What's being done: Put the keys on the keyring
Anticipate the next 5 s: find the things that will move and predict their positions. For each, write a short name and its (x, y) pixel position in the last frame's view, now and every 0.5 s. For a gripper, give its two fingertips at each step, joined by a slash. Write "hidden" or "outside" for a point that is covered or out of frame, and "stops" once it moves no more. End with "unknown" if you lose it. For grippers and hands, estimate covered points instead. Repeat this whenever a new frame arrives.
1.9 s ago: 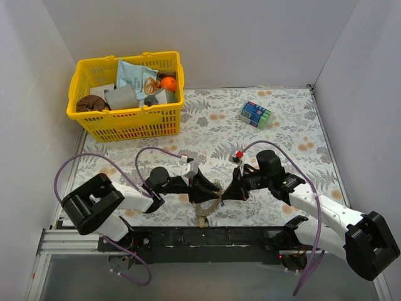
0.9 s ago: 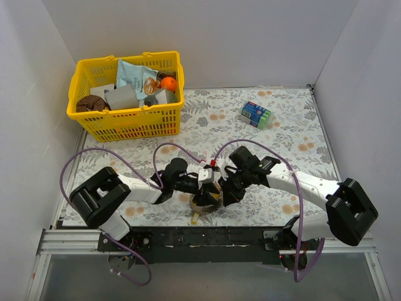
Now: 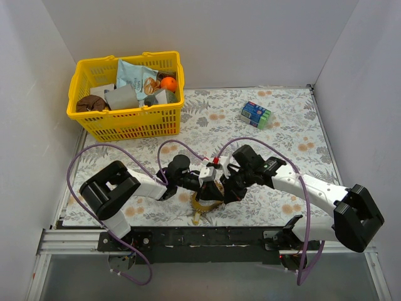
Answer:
large metal keyring with keys: (207, 199) (207, 198) (204, 196) (205, 195) (207, 196) (208, 196) (209, 197) (211, 197) (215, 199) stops
small blue-headed key: hidden (224, 203) (219, 201) (219, 199) (218, 195) (217, 194) (217, 193) (217, 194) (219, 191) (218, 196) (218, 198)
robot's left gripper: (224, 199)/(224, 200) (222, 195)/(222, 196) (216, 195)/(216, 196) (216, 191)/(216, 192) (216, 187)/(216, 188) (216, 186)/(216, 187) (215, 184)/(216, 185) (215, 183)/(215, 185) (215, 185)/(215, 186) (216, 189)/(216, 190) (216, 189)/(217, 190)
robot's right gripper: (224, 202)/(224, 202) (219, 199)/(223, 192) (221, 188)/(225, 182) (219, 195)/(221, 189) (219, 193)/(222, 187) (217, 189)/(218, 188) (217, 190)/(217, 189) (218, 197)/(218, 194) (220, 190)/(224, 177) (218, 190)/(220, 182) (217, 190)/(217, 188)

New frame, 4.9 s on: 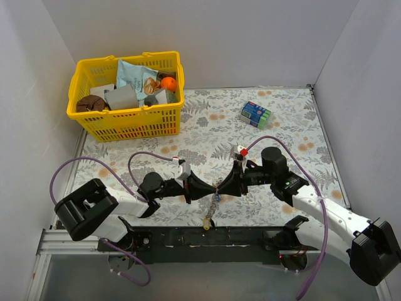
small blue-headed key: (218, 198) (219, 198) (218, 197) (218, 198) (219, 195) (220, 192) hidden hidden hidden (229, 201) (229, 201)
robot's left gripper: (216, 189)/(216, 190) (217, 189)/(217, 191) (217, 189)/(217, 191) (217, 189)/(217, 191) (216, 186)/(217, 191) (220, 175)/(221, 188) (220, 185)/(219, 197) (219, 179)/(218, 191) (222, 185)/(221, 193) (225, 190)/(224, 195) (229, 191)/(228, 195)
robot's right gripper: (217, 191)/(217, 188) (216, 189)/(216, 189) (217, 193)/(218, 190) (217, 191)/(217, 191) (217, 191)/(217, 191) (220, 184)/(220, 184) (222, 187)/(222, 187) (228, 196)/(228, 196) (232, 199)/(232, 199) (228, 196)/(228, 196) (227, 195)/(227, 195)

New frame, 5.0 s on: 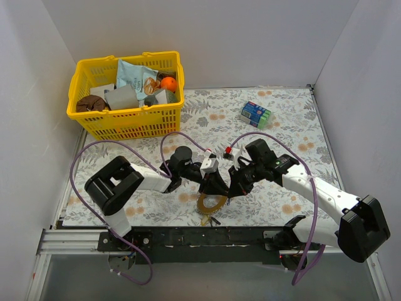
robot's left gripper: (229, 191)/(228, 195) (229, 194)/(229, 196) (227, 196)/(227, 197) (224, 191)/(224, 192) (223, 190)/(223, 192) (223, 191)/(223, 192) (223, 191)/(223, 193) (223, 192)/(223, 193) (223, 193)/(223, 194) (223, 191)/(223, 192) (228, 169)/(230, 180)
robot's right gripper: (227, 195)/(227, 195) (228, 196)/(228, 196) (225, 193)/(229, 187) (225, 189)/(229, 183) (225, 197)/(227, 192) (225, 196)/(225, 196) (224, 197)/(224, 197) (223, 198)/(223, 198) (222, 200)/(222, 200) (223, 199)/(224, 196) (228, 193)/(237, 183)

